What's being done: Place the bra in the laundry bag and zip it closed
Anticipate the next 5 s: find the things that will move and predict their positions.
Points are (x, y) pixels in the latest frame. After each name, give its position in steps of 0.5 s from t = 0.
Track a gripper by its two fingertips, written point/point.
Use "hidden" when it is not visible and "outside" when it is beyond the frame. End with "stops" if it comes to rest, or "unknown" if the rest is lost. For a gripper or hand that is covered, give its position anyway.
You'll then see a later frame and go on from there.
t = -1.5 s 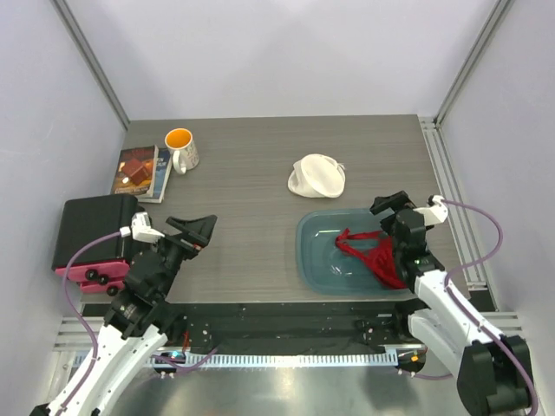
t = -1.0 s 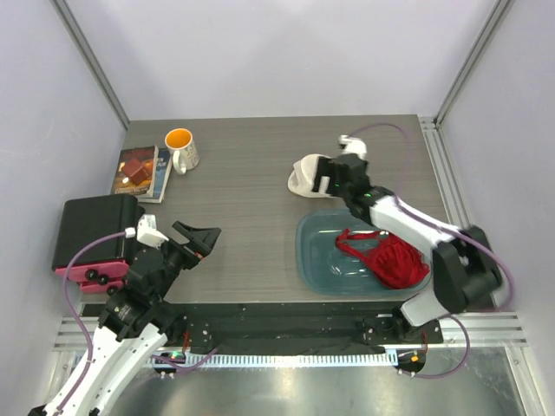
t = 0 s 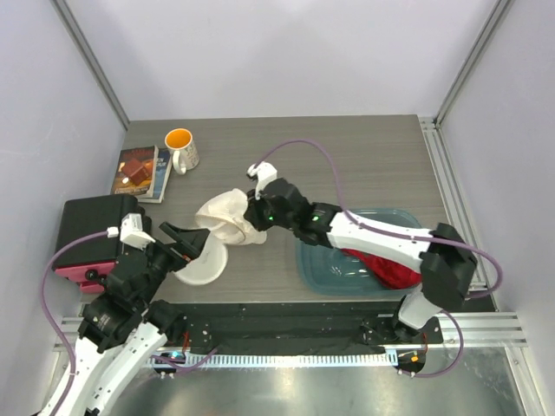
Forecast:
red bra: (390, 258) (398, 261) (406, 263) (406, 263) (406, 263) (394, 258) (382, 252) (406, 254) (421, 255) stops
teal plastic tub: (363, 252) (373, 255) (382, 257) (383, 257) (384, 258) (373, 257) (360, 257) (384, 251) (399, 247) stops
robot's left gripper: (188, 241)/(207, 228) (185, 243)/(206, 231) (214, 246)/(234, 236) (253, 242)/(269, 237) (313, 243)/(330, 248) (304, 247)/(322, 253) (283, 237)/(303, 240) (287, 245)/(309, 247) (291, 244)/(314, 245) (255, 236)/(274, 231) (237, 229)/(254, 217)
robot's right gripper: (246, 215)/(248, 214) (255, 238)/(262, 239) (255, 220)/(280, 213) (339, 222)/(371, 228) (393, 223)/(420, 242) (390, 249)/(410, 267) (366, 240)/(386, 252) (402, 233)/(417, 253) (421, 233)/(435, 258) (374, 220)/(401, 236) (368, 221)/(399, 233)

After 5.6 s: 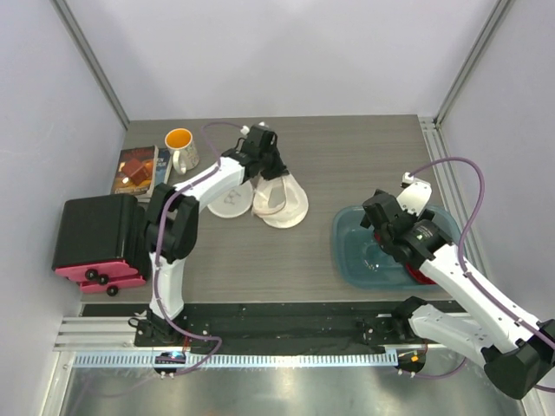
red bra: (421, 255) (421, 255) (421, 255) (423, 255) (423, 252) (382, 230) (325, 220) (275, 242) (270, 256) stops
white mesh laundry bag: (260, 198) (266, 185) stops
robot's left gripper: (287, 172)/(288, 172) (276, 177)/(299, 171) (266, 218)/(286, 215) (264, 219)/(283, 216) (262, 215)/(281, 213) (254, 209)/(274, 206) (218, 197)/(241, 192) (198, 203)/(223, 197) (215, 219)/(241, 214) (217, 246)/(243, 234) (226, 252)/(245, 241)
robot's right gripper: (374, 216)/(406, 230) (382, 220)/(407, 231) (372, 230)/(392, 237) (376, 233)/(384, 237) (394, 218)/(394, 218) (392, 174)/(392, 174) (315, 178)/(315, 178) (279, 213)/(279, 213) (280, 241)/(280, 241) (281, 243)/(297, 239) (299, 256)/(324, 251)

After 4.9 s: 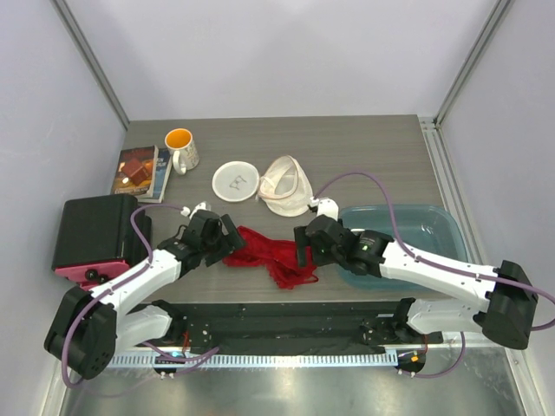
red bra: (273, 257) (275, 256) (279, 253) (276, 250) (269, 248) (265, 248) (268, 250) (270, 257) (271, 261) (267, 262) (265, 262)
robot's left gripper: (225, 254)/(245, 242) (234, 243)/(240, 240) (248, 234)/(248, 234) (251, 230)/(251, 230) (253, 229)/(253, 229) (251, 235)/(251, 235) (253, 237)/(254, 237) (254, 254)/(255, 254) (253, 267)/(257, 264) (239, 263)/(258, 251) (226, 262)/(247, 249)
robot's right gripper: (297, 256)/(322, 250) (300, 265)/(321, 261) (299, 263)/(308, 262) (298, 257)/(300, 257) (287, 255)/(290, 256) (266, 271)/(286, 273) (286, 259)/(303, 259) (281, 275)/(288, 276) (282, 272)/(295, 274) (291, 263)/(314, 263) (280, 259)/(300, 256)

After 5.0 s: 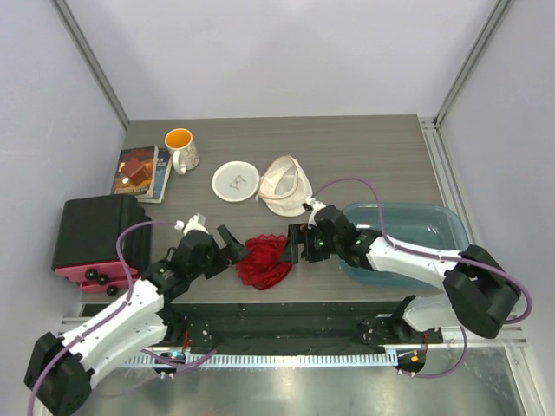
red bra: (265, 262) (266, 262) (273, 262) (272, 259) (280, 244) (298, 226) (311, 219) (316, 216) (316, 216) (312, 212) (304, 203)
white mesh laundry bag: (265, 185) (265, 185) (265, 185) (265, 185) (265, 185) (265, 185) (265, 185) (265, 183) (265, 182) (271, 186) (279, 213)
robot's left gripper: (226, 263)/(248, 250) (247, 257)/(253, 253) (260, 257)/(261, 257) (241, 248)/(258, 240) (234, 231)/(249, 220) (246, 231)/(260, 218) (260, 203)/(269, 190) (263, 195)/(268, 186) (262, 196)/(266, 191) (272, 198)/(272, 198) (266, 217)/(266, 217)
robot's right gripper: (280, 258)/(301, 255) (271, 260)/(287, 259) (272, 262)/(287, 263) (280, 261)/(283, 260) (289, 243)/(290, 243) (314, 218)/(315, 218) (328, 215)/(329, 215) (331, 216)/(332, 216) (331, 217)/(332, 217) (328, 212)/(329, 212) (314, 195)/(315, 195)

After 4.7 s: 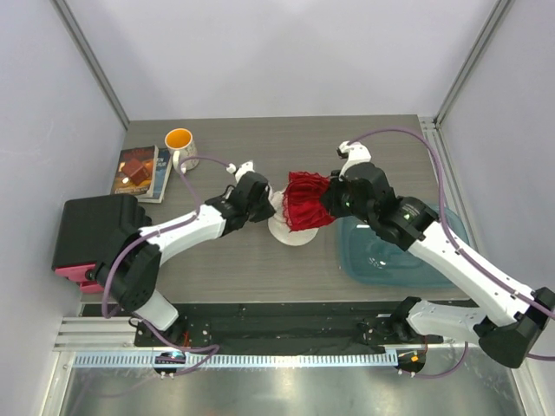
red bra: (308, 201) (299, 205) (294, 207) (291, 207) (296, 212) (299, 221) (296, 225) (291, 225) (285, 224) (285, 224) (288, 220)
robot's left gripper: (272, 210)/(272, 209) (266, 216)/(267, 216) (270, 216)/(270, 216) (274, 208)/(274, 208) (274, 205)/(275, 205) (274, 199)/(275, 200) (280, 207)/(280, 207) (261, 202)/(280, 204) (258, 223)/(273, 223) (264, 228)/(266, 228) (284, 228)/(285, 228)
robot's right gripper: (323, 199)/(324, 199) (308, 200)/(309, 200) (299, 195)/(299, 194) (301, 200)/(302, 199) (311, 203)/(312, 203) (312, 215)/(313, 214) (303, 220)/(304, 220) (297, 218)/(298, 217) (295, 220)/(296, 219) (293, 219)/(294, 219) (291, 213)/(292, 213)

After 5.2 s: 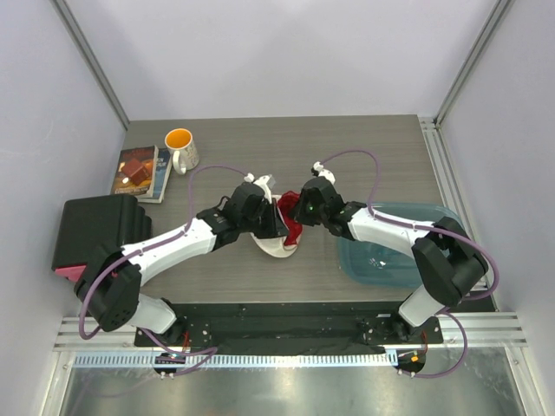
red bra: (290, 218) (292, 218) (294, 219) (290, 218) (283, 219) (282, 224) (282, 224) (284, 224) (286, 225) (283, 226) (281, 228)
white mesh laundry bag: (272, 219) (274, 220) (272, 219) (272, 217) (269, 218) (275, 214) (275, 214) (272, 217) (266, 222) (262, 226) (260, 225)
robot's left gripper: (288, 233)/(289, 233) (280, 237)/(281, 237) (278, 234)/(289, 233) (244, 243)/(257, 239) (247, 245)/(249, 244) (248, 237)/(255, 234) (248, 215)/(259, 209) (257, 224)/(261, 222) (273, 218)/(273, 218) (272, 224)/(275, 223) (259, 223)/(272, 223)
robot's right gripper: (291, 214)/(292, 215) (296, 214)/(297, 215) (300, 219)/(301, 220) (301, 220)/(302, 221) (292, 219)/(293, 220) (289, 226)/(290, 226) (290, 225)/(291, 225) (290, 225)/(291, 225) (289, 228)/(290, 228) (284, 226)/(285, 226) (278, 227)/(291, 227)

